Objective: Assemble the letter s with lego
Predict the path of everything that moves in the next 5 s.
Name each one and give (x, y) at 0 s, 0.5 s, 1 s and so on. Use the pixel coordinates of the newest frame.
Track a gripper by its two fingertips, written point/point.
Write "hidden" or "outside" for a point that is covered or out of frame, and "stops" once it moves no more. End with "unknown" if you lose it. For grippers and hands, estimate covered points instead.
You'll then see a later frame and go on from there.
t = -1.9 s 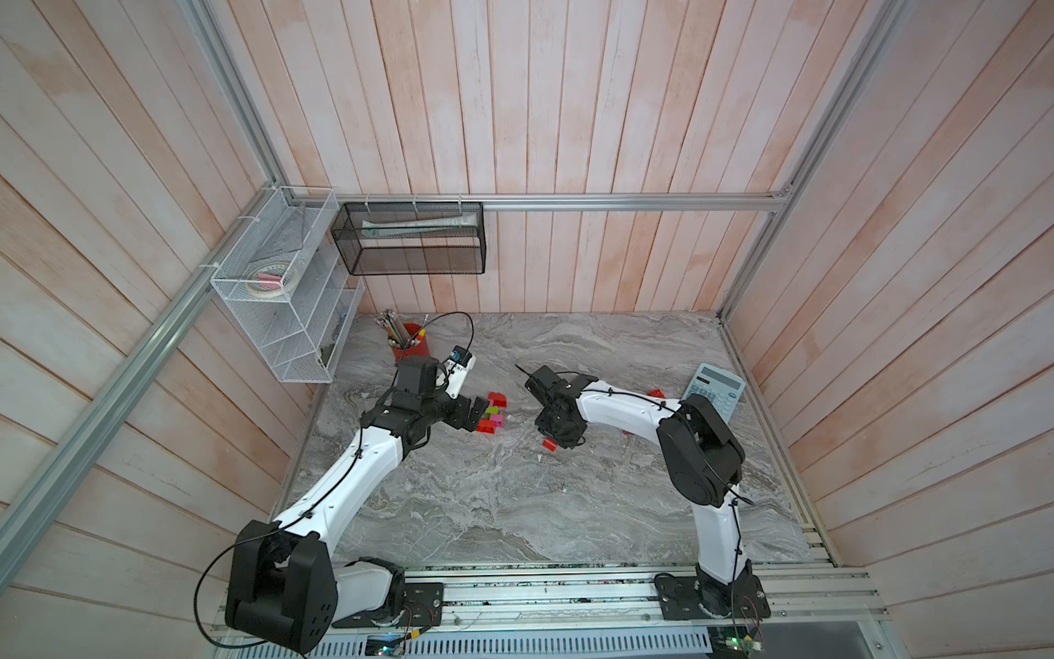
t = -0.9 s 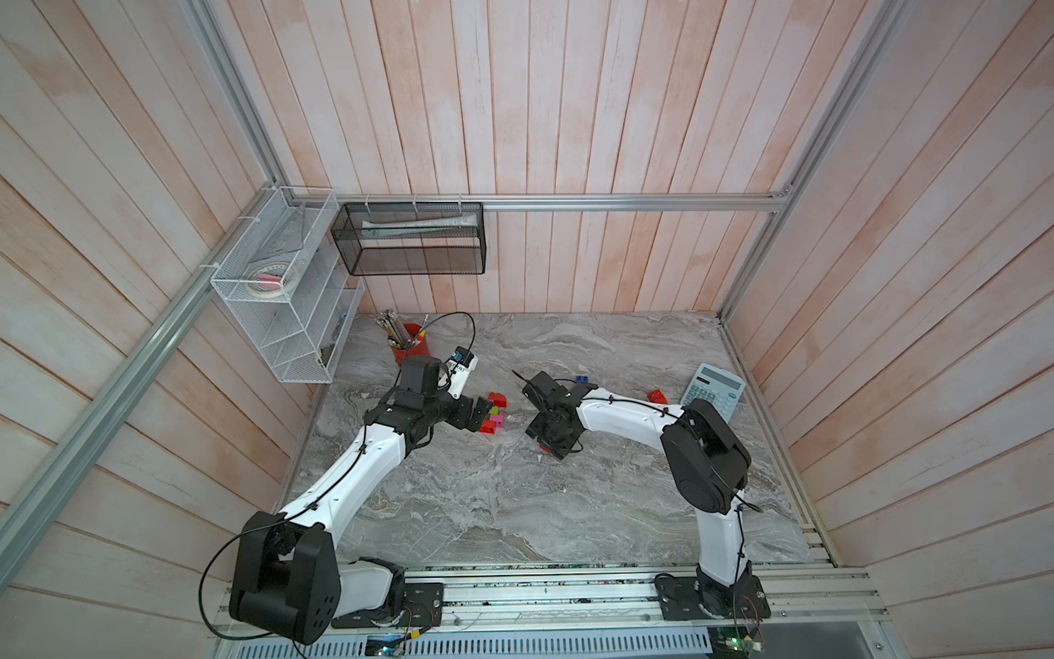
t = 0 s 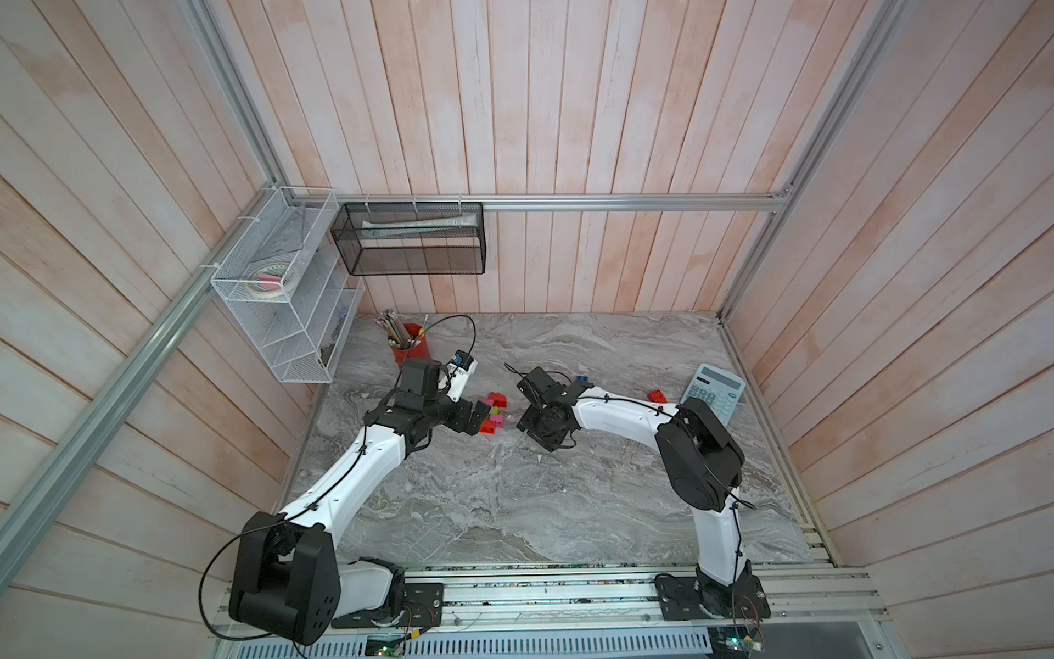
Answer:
robot's left gripper: (454, 392)/(488, 409) (441, 390)/(475, 403) (423, 401)/(450, 408) (422, 404)/(444, 409) (423, 410)/(438, 413) (426, 408)/(437, 410) (434, 409)/(445, 411) (467, 416)/(479, 417) (510, 425)/(523, 425) (538, 429)/(551, 429) (545, 428)/(558, 428)
robot's right gripper: (523, 429)/(540, 442) (530, 406)/(554, 421) (570, 405)/(597, 416) (589, 409)/(615, 419) (591, 409)/(616, 419) (590, 408)/(614, 417) (591, 408)/(615, 417) (589, 408)/(613, 417) (588, 417)/(611, 425) (594, 427)/(615, 435) (596, 429)/(617, 438)

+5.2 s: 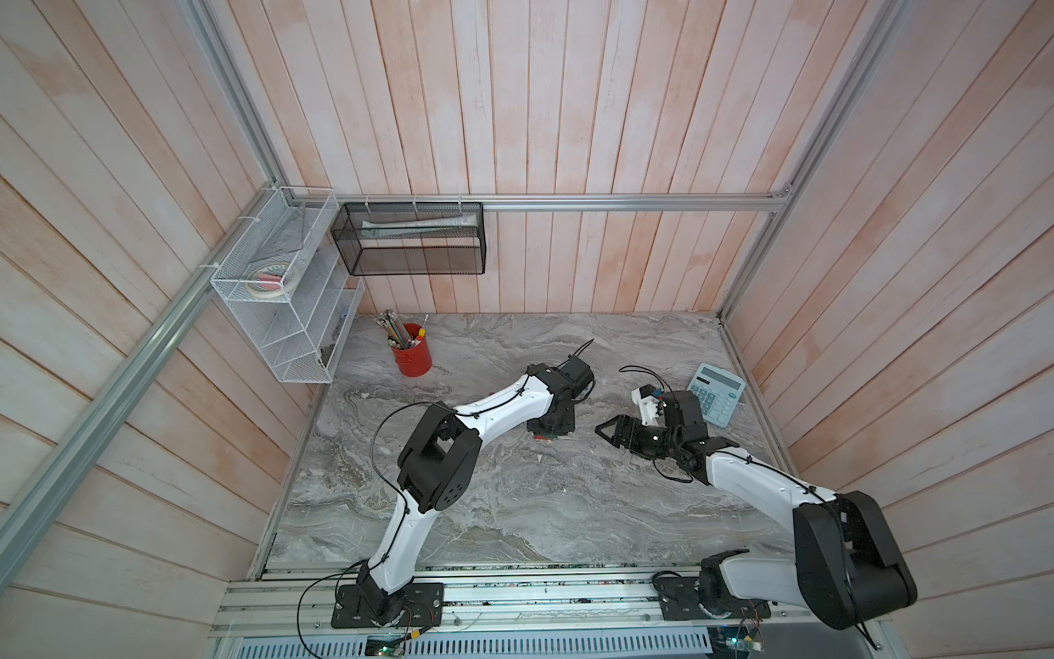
robot's left gripper: (545, 429)/(557, 429) (548, 426)/(560, 426) (548, 426)/(560, 427) (548, 427)/(560, 428) (543, 425)/(564, 427) (543, 405)/(583, 408) (525, 403)/(564, 404) (514, 410)/(552, 410) stops
robot's right gripper: (597, 429)/(617, 438) (597, 430)/(617, 439) (598, 431)/(618, 441) (598, 432)/(618, 442) (598, 426)/(619, 433) (603, 404)/(626, 411) (588, 382)/(612, 389) (569, 373)/(589, 376) (574, 376)/(589, 377) stops

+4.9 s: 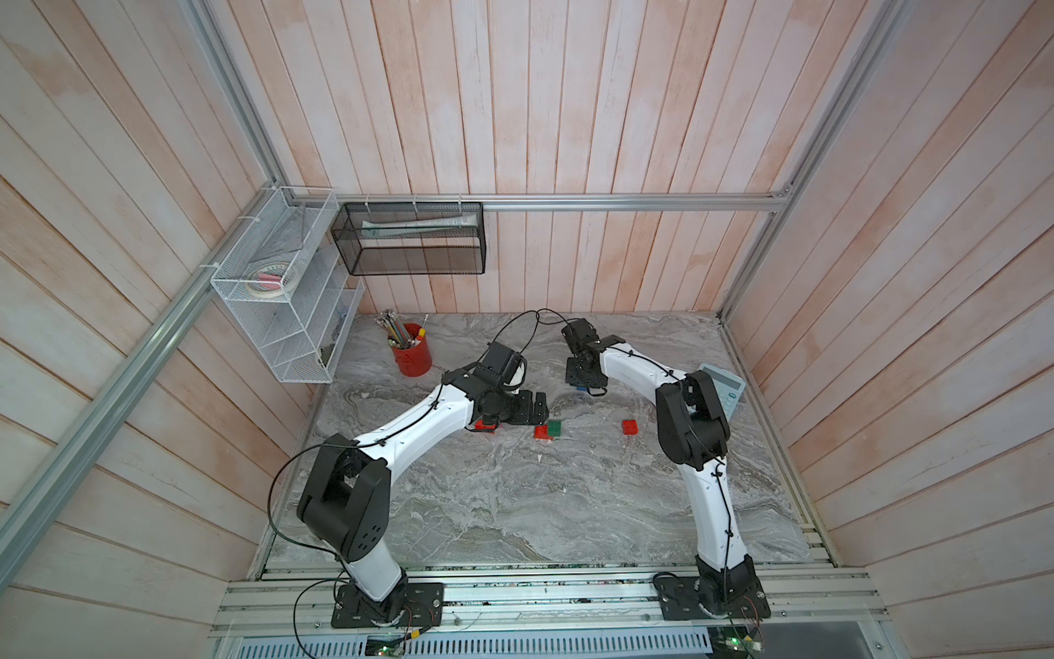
blue lego brick: (581, 384) (569, 400) (550, 427) (550, 427) (550, 427) (550, 426) (548, 425) (547, 425) hidden hidden (545, 423)
robot's left gripper: (509, 415)/(547, 415) (491, 416)/(528, 414) (475, 425)/(512, 423) (473, 431)/(510, 428) stops
robot's right gripper: (576, 379)/(588, 380) (565, 383)/(578, 385) (543, 403)/(556, 405) (542, 416)/(555, 418) (542, 416)/(555, 418) (541, 417)/(554, 419) (542, 417)/(556, 419) (540, 418)/(553, 419) (540, 419)/(553, 420) (539, 419)/(553, 420) (538, 409)/(561, 411)

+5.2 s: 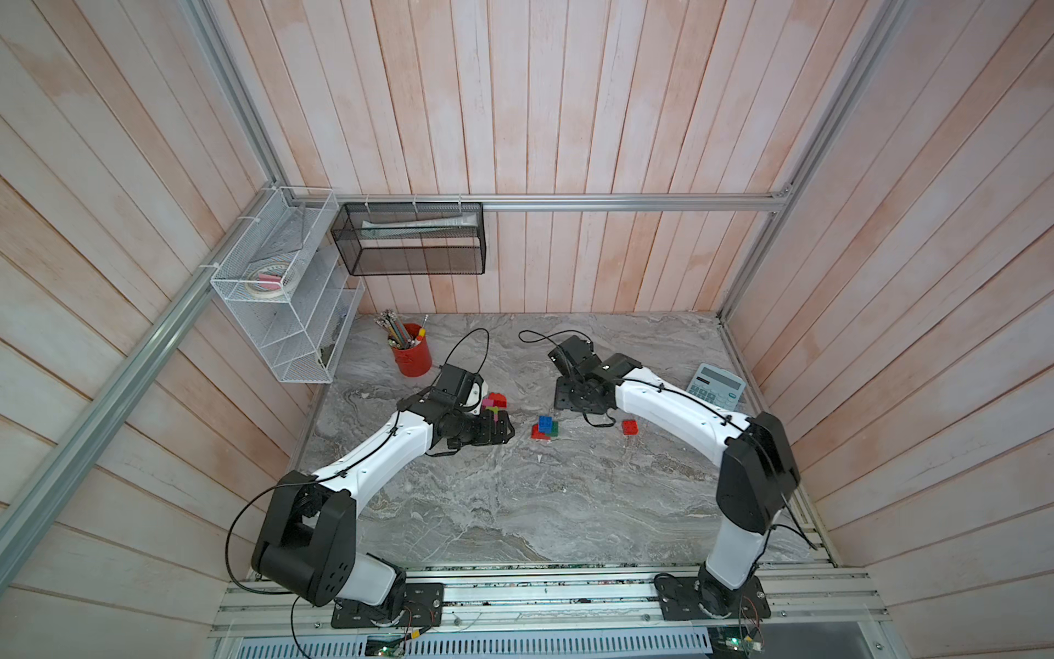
small red lego brick: (629, 427) (629, 427) hidden hidden (590, 437) (570, 455) (553, 464) stops
robot's left gripper: (477, 437)/(513, 433) (501, 427)/(536, 423) (509, 422)/(543, 418) (509, 423)/(543, 418) (495, 423)/(530, 420) (484, 425)/(520, 423) (478, 430)/(514, 427) (479, 431)/(514, 429) (485, 430)/(520, 426) (497, 428)/(531, 424) (497, 428)/(531, 424)
robot's right gripper: (561, 398)/(587, 401) (627, 423)/(655, 429) (624, 428)/(644, 430) (629, 426)/(642, 426) (599, 436)/(609, 429) (571, 465)/(575, 453) (555, 473)/(556, 461) (554, 477)/(556, 453) (606, 425)/(623, 406) (651, 390)/(674, 388) (651, 394)/(669, 393)

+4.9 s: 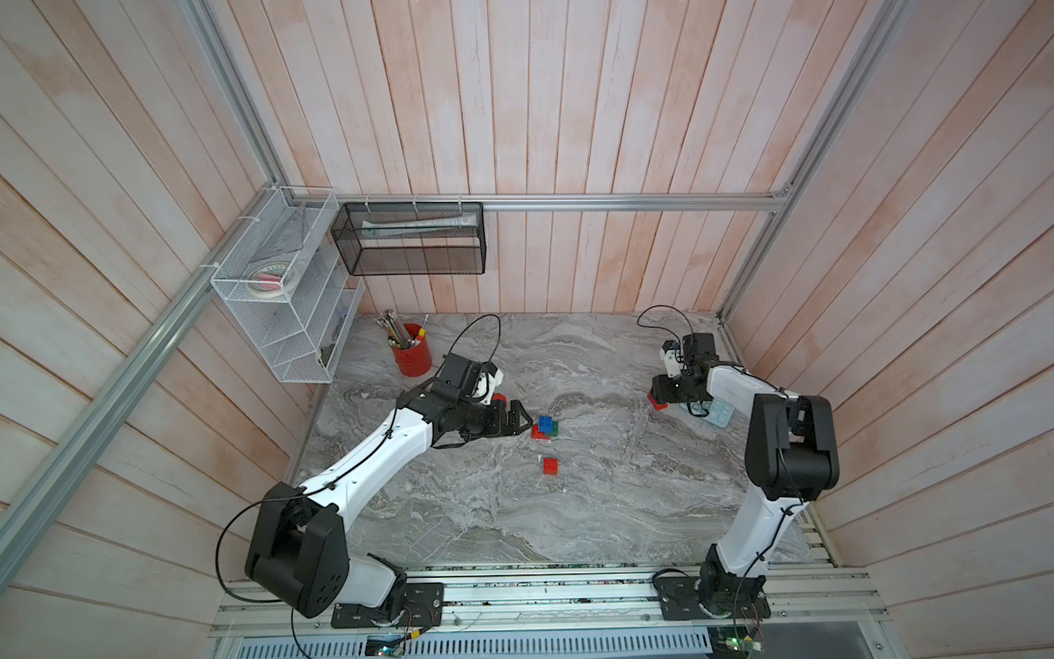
red lego brick: (657, 399) (659, 399) (647, 406) (611, 427) (580, 474) (570, 483) stops
robot's left gripper: (497, 428)/(531, 424) (497, 430)/(532, 425) (497, 430)/(532, 426) (490, 430)/(525, 427) (477, 441)/(513, 439) (474, 447)/(510, 447) (476, 447)/(512, 450) (517, 453)/(550, 466) (549, 461)/(581, 478) (562, 467)/(594, 485) (560, 476)/(588, 490)
robot's right gripper: (651, 394)/(671, 393) (649, 395)/(663, 394) (648, 398)/(659, 397) (604, 421)/(617, 424) (578, 465)/(590, 474) (566, 479)/(578, 489) (562, 477)/(579, 491) (594, 437)/(618, 454) (620, 428)/(648, 432) (629, 437)/(655, 438) (627, 443)/(651, 444)

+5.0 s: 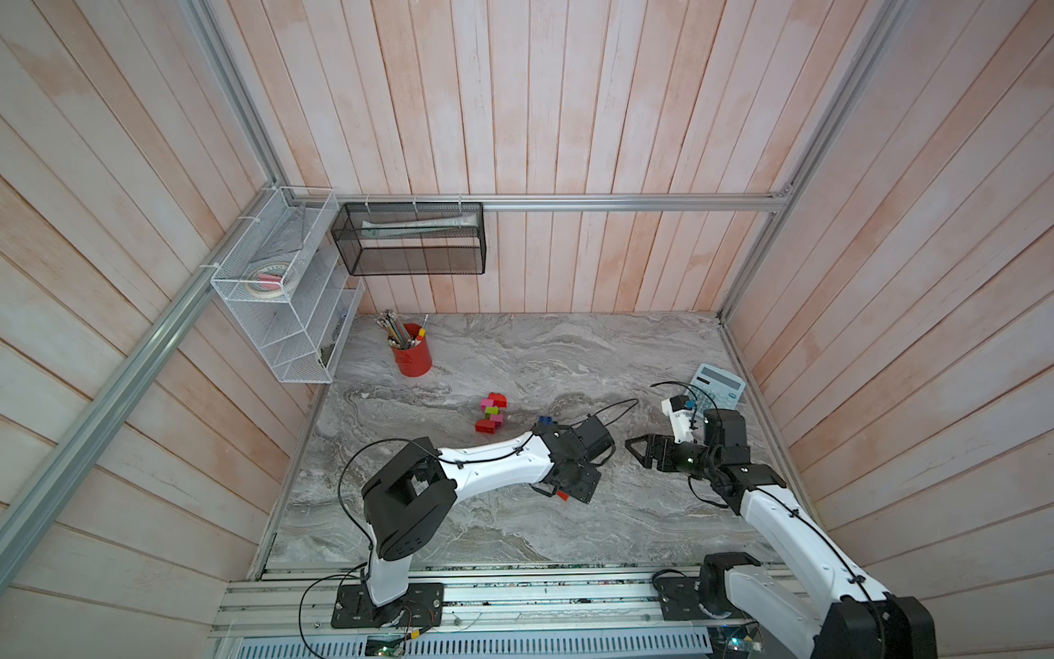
red lego brick: (565, 488) (565, 488) hidden hidden hidden (538, 511) (547, 508) stops
robot's left gripper: (561, 476)/(588, 490) (560, 481)/(583, 492) (559, 484)/(575, 490) (554, 490)/(569, 493) (525, 507)/(542, 505) (529, 507)/(554, 500) (545, 513)/(575, 503) (555, 485)/(585, 490) (550, 486)/(557, 519) (547, 489)/(543, 517) (550, 482)/(545, 506)

